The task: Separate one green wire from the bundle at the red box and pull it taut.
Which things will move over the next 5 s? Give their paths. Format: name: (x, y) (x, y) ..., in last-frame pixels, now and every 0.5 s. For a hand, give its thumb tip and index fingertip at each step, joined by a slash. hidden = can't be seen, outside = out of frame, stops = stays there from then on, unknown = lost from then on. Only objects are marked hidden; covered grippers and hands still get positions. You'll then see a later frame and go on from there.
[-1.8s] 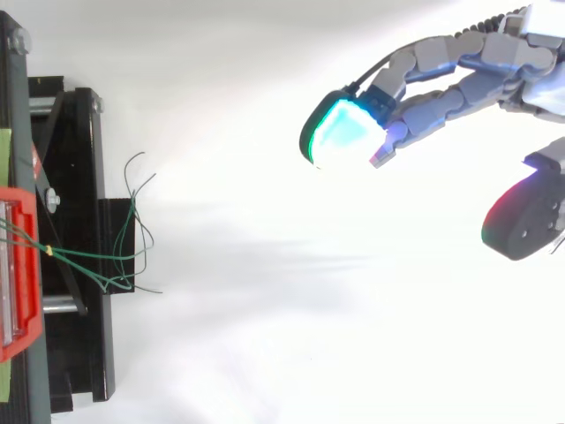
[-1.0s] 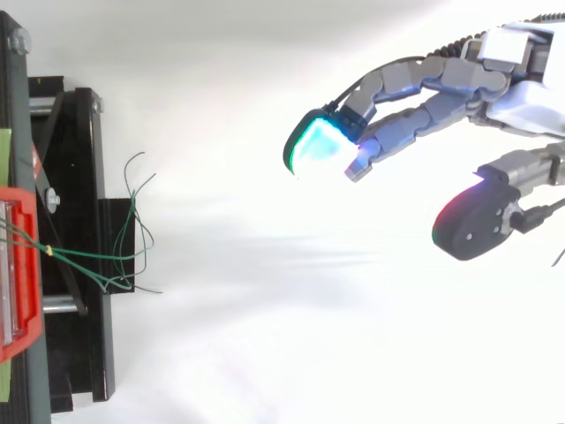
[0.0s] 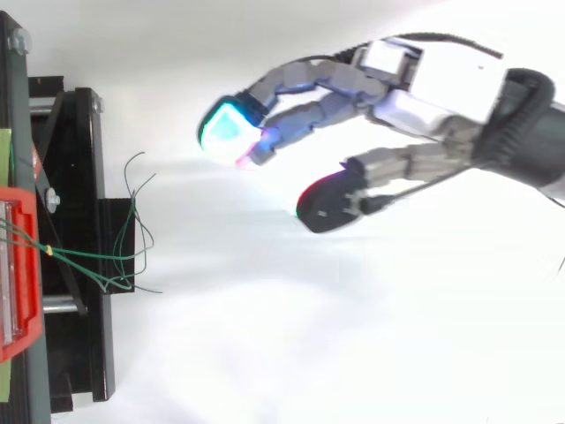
green wire bundle: (90, 251) (90, 251) (90, 251) (90, 252) (89, 254) (89, 255) (89, 256) (89, 257) (89, 259) (89, 263) (92, 271)
robot hand: (292, 205)/(219, 162) (192, 215)/(137, 167) (177, 299)/(109, 240) (168, 301)/(101, 247) (160, 304)/(94, 254) (138, 315)/(79, 263) (120, 323)/(72, 276) (109, 326)/(71, 286) (94, 329)/(66, 295) (82, 335)/(66, 303) (78, 344)/(76, 312)

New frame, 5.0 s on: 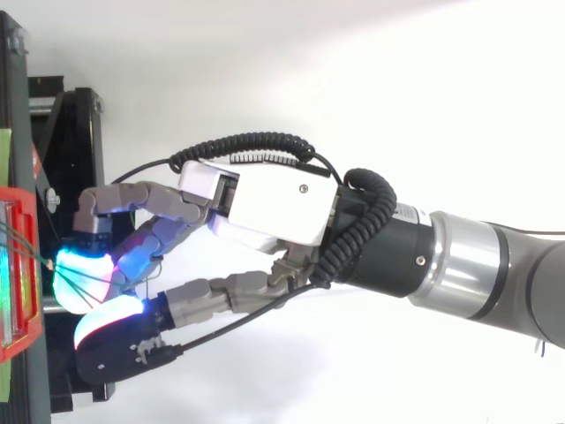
green wire bundle: (92, 271) (94, 276) (91, 268) (89, 261) (92, 264) (97, 263) (104, 261) (107, 259) (112, 250) stops
robot hand: (78, 344)/(76, 312) (86, 344)/(92, 318) (71, 330)/(80, 303) (58, 315)/(71, 292) (54, 300)/(71, 296) (59, 302)/(84, 298) (58, 290)/(98, 293) (58, 279)/(103, 286) (77, 276)/(116, 278) (87, 291)/(123, 279) (88, 278)/(129, 274)

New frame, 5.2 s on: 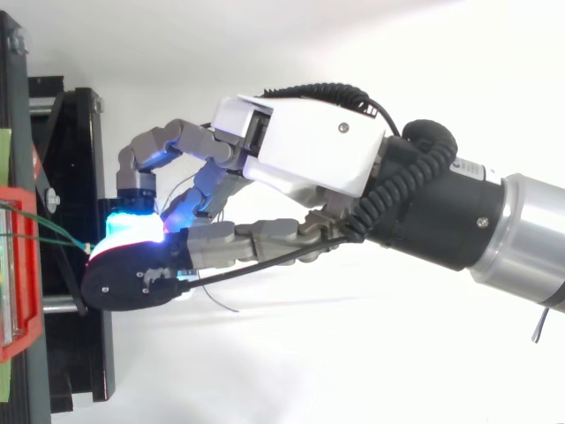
green wire bundle: (114, 243) (110, 245) (114, 241) (117, 236) (121, 232) (129, 212) (137, 191) (146, 179) (153, 188) (147, 204) (134, 218)
robot hand: (87, 265)/(132, 270) (86, 261)/(132, 267) (111, 254)/(157, 259) (136, 246)/(181, 251) (161, 239)/(205, 244) (182, 177)/(228, 187) (203, 115)/(250, 130) (236, 84)/(279, 102) (267, 106)/(301, 124) (262, 144)/(292, 159) (250, 192)/(277, 204)

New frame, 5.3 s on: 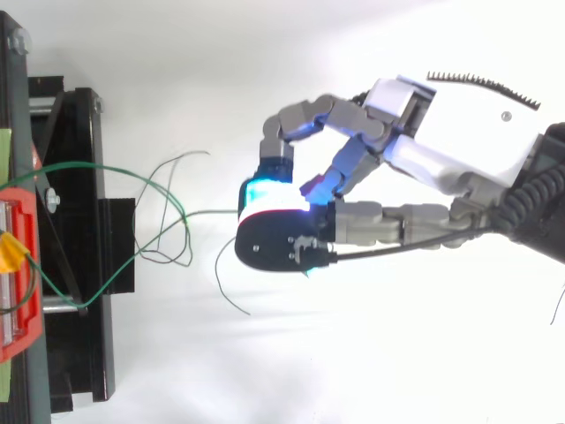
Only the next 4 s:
green wire bundle: (126, 226) (129, 237) stops
robot hand: (242, 221)/(267, 231) (243, 252)/(270, 260) (244, 261)/(271, 267) stops

